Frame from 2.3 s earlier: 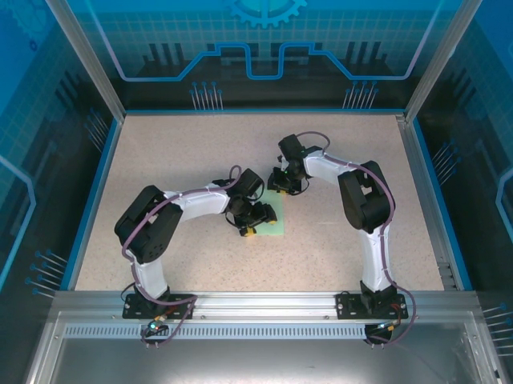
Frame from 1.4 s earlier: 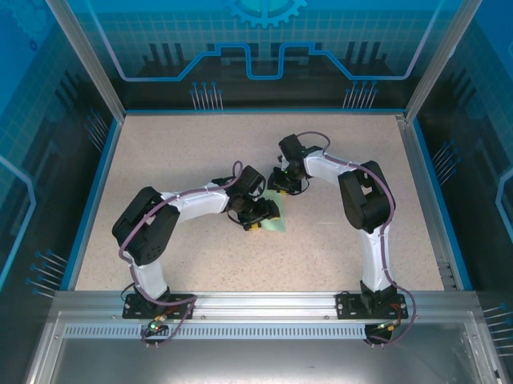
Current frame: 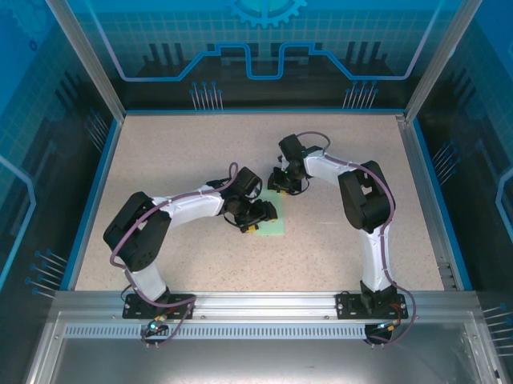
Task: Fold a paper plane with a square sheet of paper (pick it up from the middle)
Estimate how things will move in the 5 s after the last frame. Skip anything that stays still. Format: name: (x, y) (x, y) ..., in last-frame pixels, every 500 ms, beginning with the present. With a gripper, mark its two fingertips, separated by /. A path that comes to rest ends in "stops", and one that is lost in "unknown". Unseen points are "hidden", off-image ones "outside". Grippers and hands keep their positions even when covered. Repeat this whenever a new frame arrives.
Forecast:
robot's left gripper: (258, 228)/(273, 221) (255, 233)/(271, 226) (260, 229)/(275, 222) (262, 227)/(277, 221) (264, 223)/(275, 219) (252, 204)/(266, 198) (251, 200)/(265, 194) (228, 210)/(242, 199) (214, 215)/(229, 200) stops
robot's right gripper: (271, 190)/(278, 192) (271, 190)/(278, 192) (271, 190)/(278, 192) (271, 190)/(278, 192) (271, 190)/(278, 192) (271, 190)/(278, 192) (271, 191)/(278, 192) (261, 199)/(277, 195) (256, 229)/(274, 217) (257, 233)/(275, 222) (259, 230)/(275, 222)

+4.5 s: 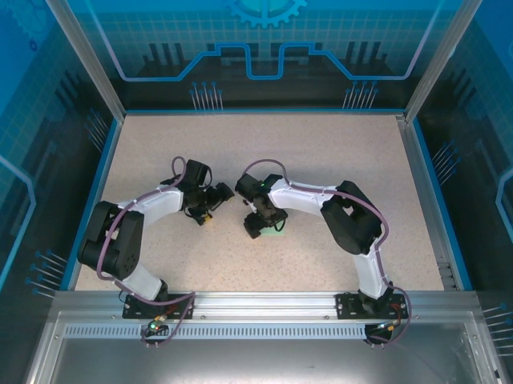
robot's left gripper: (211, 216)/(230, 199) (211, 216)/(230, 199) (212, 215)/(230, 198) (214, 215)/(233, 198) (239, 211)/(253, 199) (254, 210)/(263, 201) (258, 210)/(264, 203) (259, 210)/(264, 203) (259, 210)/(264, 204) (261, 213)/(268, 206) (267, 216)/(274, 209)
robot's right gripper: (257, 233)/(275, 222) (259, 230)/(275, 222) (258, 228)/(275, 222) (259, 227)/(275, 222) (262, 224)/(275, 221) (262, 223)/(274, 221) (260, 223)/(273, 221) (263, 208)/(275, 206) (274, 195)/(280, 196) stops

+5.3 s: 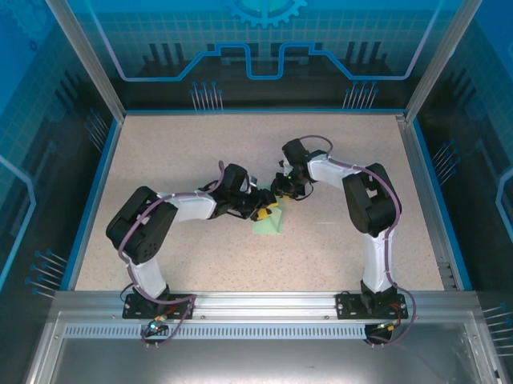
robot's right gripper: (274, 196)/(281, 197) (277, 188)/(286, 191) (282, 207)/(289, 210) (281, 209)/(285, 210) (283, 210)/(284, 210) stops

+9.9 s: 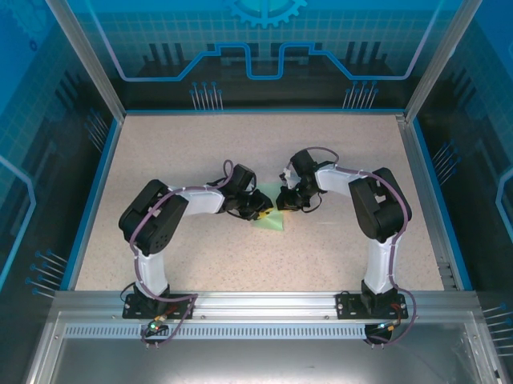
robot's right gripper: (278, 210)/(279, 210) (277, 209)/(279, 209) (271, 214)/(272, 214) (273, 227)/(274, 227) (276, 231)/(277, 231) (275, 230)/(276, 229) (277, 230)/(278, 230) (278, 230)/(279, 230) (282, 233)/(283, 233) (279, 221)/(280, 221) (278, 227)/(279, 227)

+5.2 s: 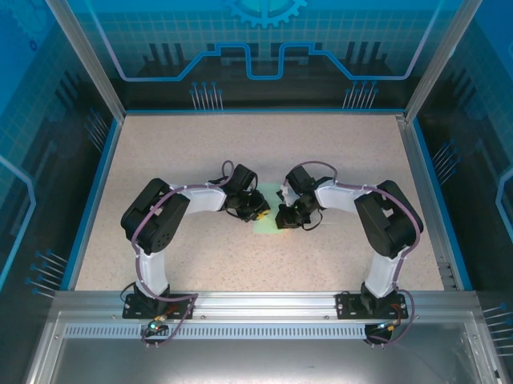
robot's left gripper: (265, 214)/(267, 212) (271, 218)/(274, 216) (270, 218)/(273, 216) (263, 212)/(265, 210) (244, 193)/(247, 192) (264, 216)/(266, 215) (273, 220)/(273, 220) (272, 219)/(273, 218) (259, 204)/(261, 203) (259, 195)/(260, 195) (265, 208)/(266, 207)

